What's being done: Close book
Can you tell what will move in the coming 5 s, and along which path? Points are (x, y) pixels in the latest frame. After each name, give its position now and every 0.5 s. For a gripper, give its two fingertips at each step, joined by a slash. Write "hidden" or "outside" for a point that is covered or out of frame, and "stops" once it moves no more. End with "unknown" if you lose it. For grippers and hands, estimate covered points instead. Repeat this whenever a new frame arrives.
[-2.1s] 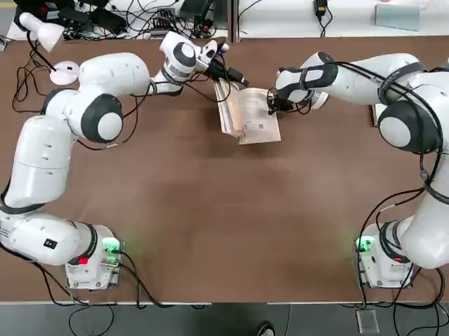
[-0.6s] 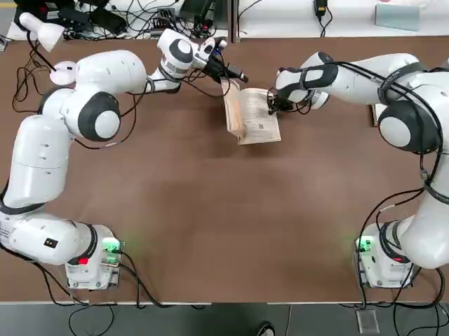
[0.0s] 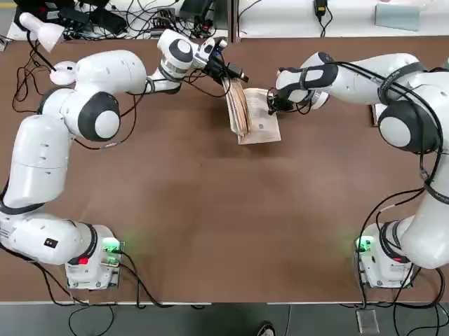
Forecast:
left gripper: (248, 80)/(233, 87) (248, 79)/(235, 87) (249, 78)/(237, 87) (250, 77)/(239, 87) (250, 73)/(240, 84) (248, 69)/(237, 81) (245, 65)/(235, 77) (243, 62)/(231, 73) (237, 60)/(223, 70) (221, 57)/(206, 63) (202, 50)/(184, 53)
right gripper: (270, 113)/(272, 110) (270, 113)/(272, 110) (270, 113)/(272, 110) (270, 113)/(272, 110) (271, 112)/(273, 109) (273, 111)/(275, 108) (275, 109)/(277, 105) (278, 104)/(281, 101) (284, 98)/(287, 95) (294, 92)/(297, 89) (308, 79)/(312, 76)

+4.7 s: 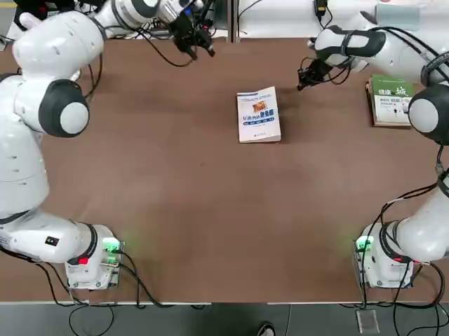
left gripper: (213, 55)/(196, 59) (196, 48)/(176, 49) (173, 39)/(151, 39) (157, 35)/(134, 34) (141, 31)/(116, 30) (129, 32)/(103, 31) (122, 39)/(95, 37) (116, 46)/(87, 43) (99, 45)/(70, 44) (87, 46)/(57, 43) (83, 44)/(53, 41)
right gripper: (299, 90)/(302, 87) (314, 72)/(318, 69) (323, 63)/(331, 62) (328, 59)/(340, 56) (333, 55)/(349, 50) (339, 48)/(359, 43) (346, 38)/(369, 33) (354, 27)/(379, 23) (373, 12)/(403, 10) (396, 10)/(427, 9) (397, 13)/(428, 11)

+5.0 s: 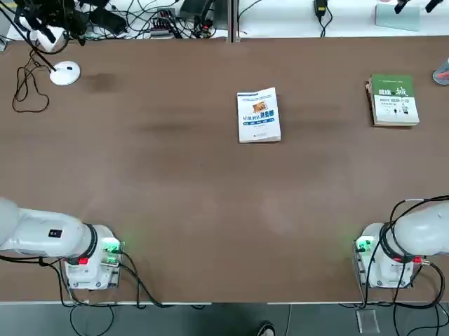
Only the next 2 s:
left gripper: (83, 44)/(53, 41) (84, 41)/(55, 38) (86, 37)/(57, 34) (88, 34)/(59, 32) (91, 33)/(62, 32)

